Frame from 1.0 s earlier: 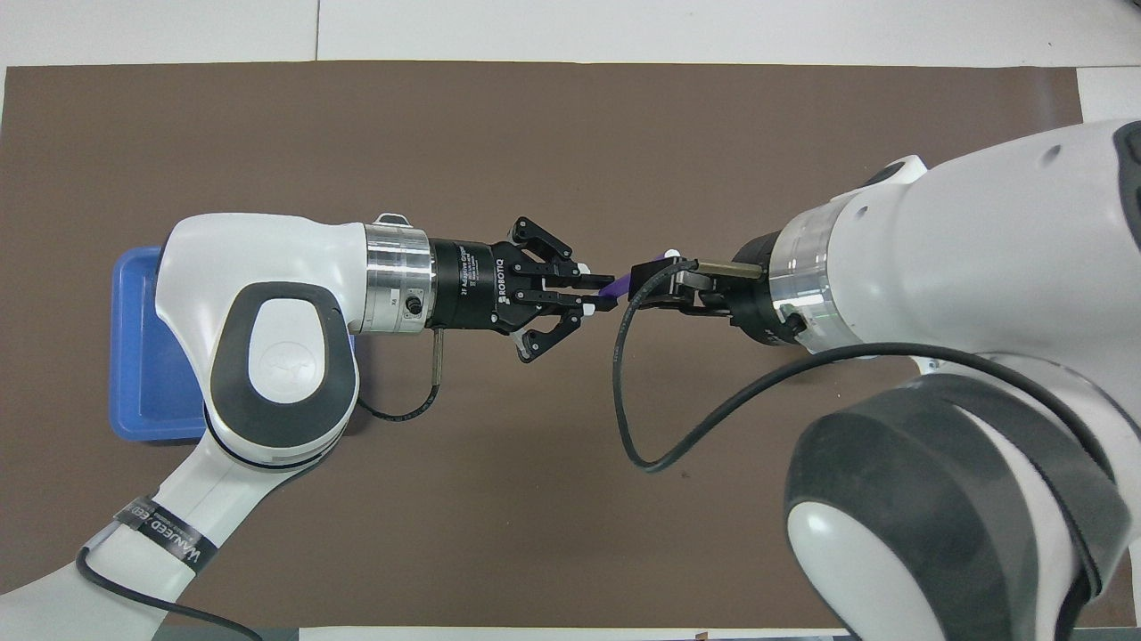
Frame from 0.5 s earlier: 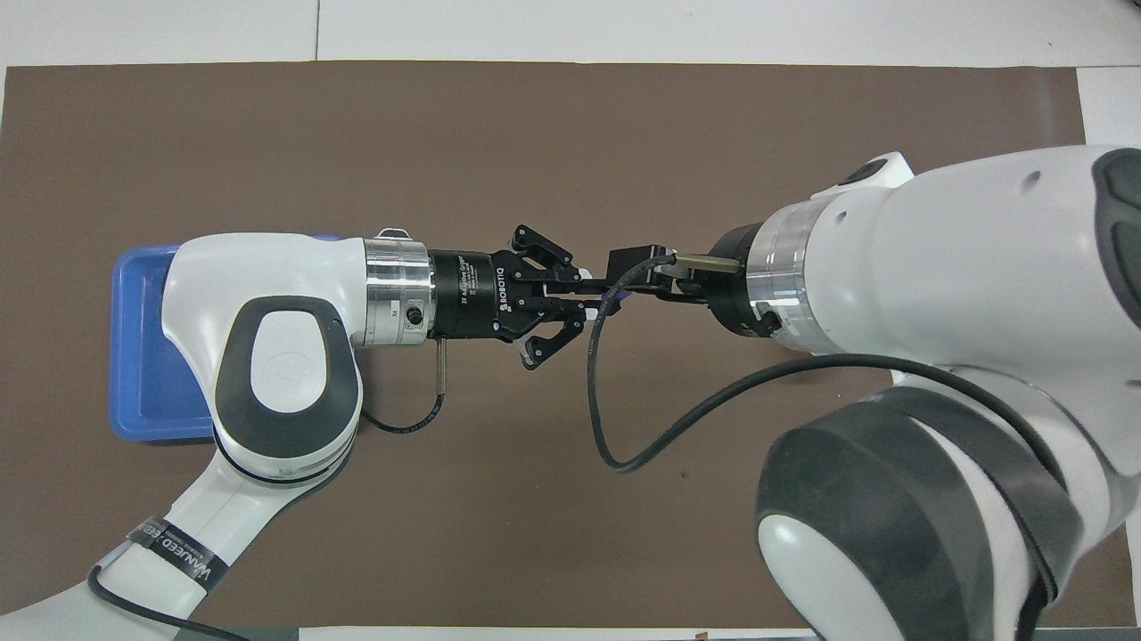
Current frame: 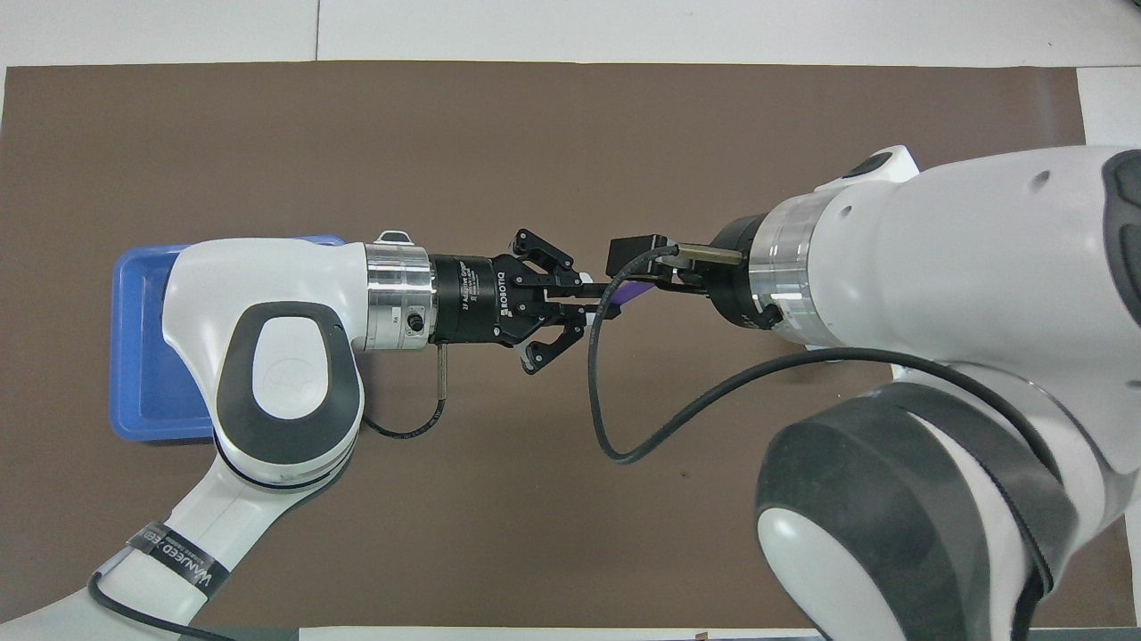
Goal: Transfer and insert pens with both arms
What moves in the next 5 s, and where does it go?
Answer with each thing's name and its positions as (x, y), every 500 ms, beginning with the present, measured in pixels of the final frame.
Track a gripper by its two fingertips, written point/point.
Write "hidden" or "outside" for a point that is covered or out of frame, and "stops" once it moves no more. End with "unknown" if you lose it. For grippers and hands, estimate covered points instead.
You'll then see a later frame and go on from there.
purple pen: (628, 294) (628, 292) (631, 290) (704, 289) (847, 286) (905, 296) (900, 311) (888, 319) (874, 322) (866, 324) (863, 327)
robot's left gripper: (611, 289)/(614, 304) (612, 288)/(615, 303) (609, 274)/(616, 317) (595, 252)/(610, 340) (534, 273)/(526, 358) (412, 265)/(369, 335) (332, 237)/(270, 295) (253, 234)/(177, 278) (154, 291)/(50, 306) (143, 337)/(33, 337) (166, 290)/(62, 290)
robot's right gripper: (706, 283)/(630, 267) (666, 276)/(649, 272) (668, 274)/(651, 270) (754, 270)/(737, 268) (894, 269)/(876, 270) (940, 281)/(924, 283) (921, 308)/(906, 310) (905, 317)/(890, 319) (893, 316)/(878, 318) (883, 321)/(869, 322) (889, 321)/(862, 325)

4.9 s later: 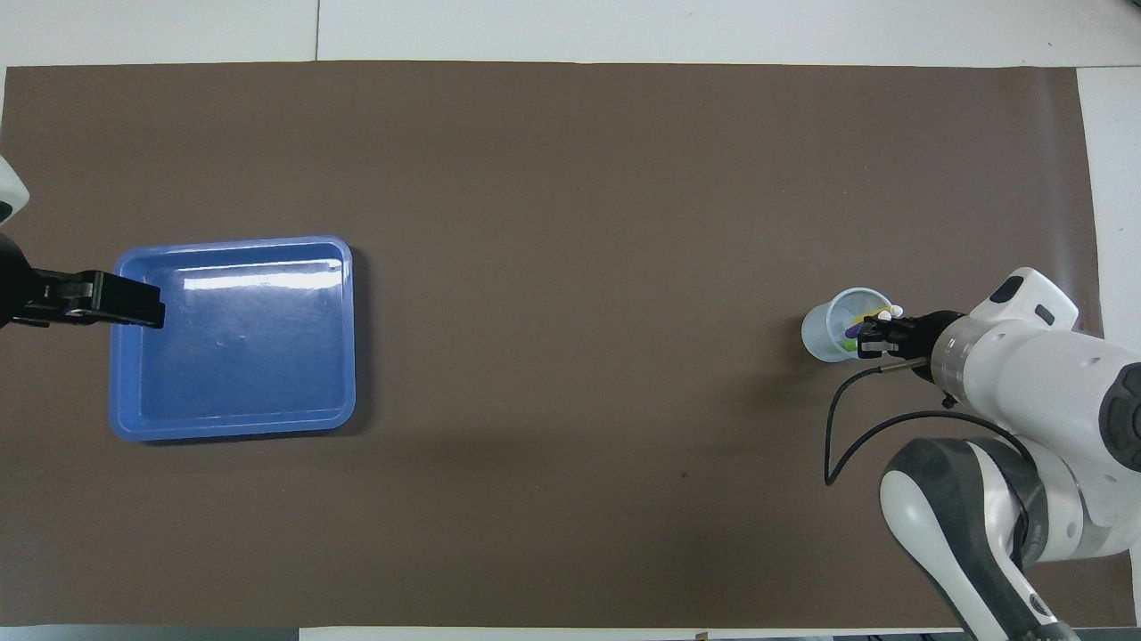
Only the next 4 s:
robot's left gripper: (160, 294)/(55, 294) (161, 286)/(57, 286) (163, 290)/(60, 291) (141, 293)/(33, 294) (102, 304)/outside (98, 307)/outside (98, 310)/outside (136, 320)/(25, 322) (207, 310)/(115, 307)
robot's right gripper: (883, 322)/(866, 324) (903, 320)/(851, 327) (929, 303)/(857, 313) (1006, 288)/(925, 294) (1099, 267)/(1004, 271) (1131, 267)/(1031, 265) (1126, 272)/(1027, 269) (1110, 267)/(1010, 268) (1094, 264)/(994, 264)

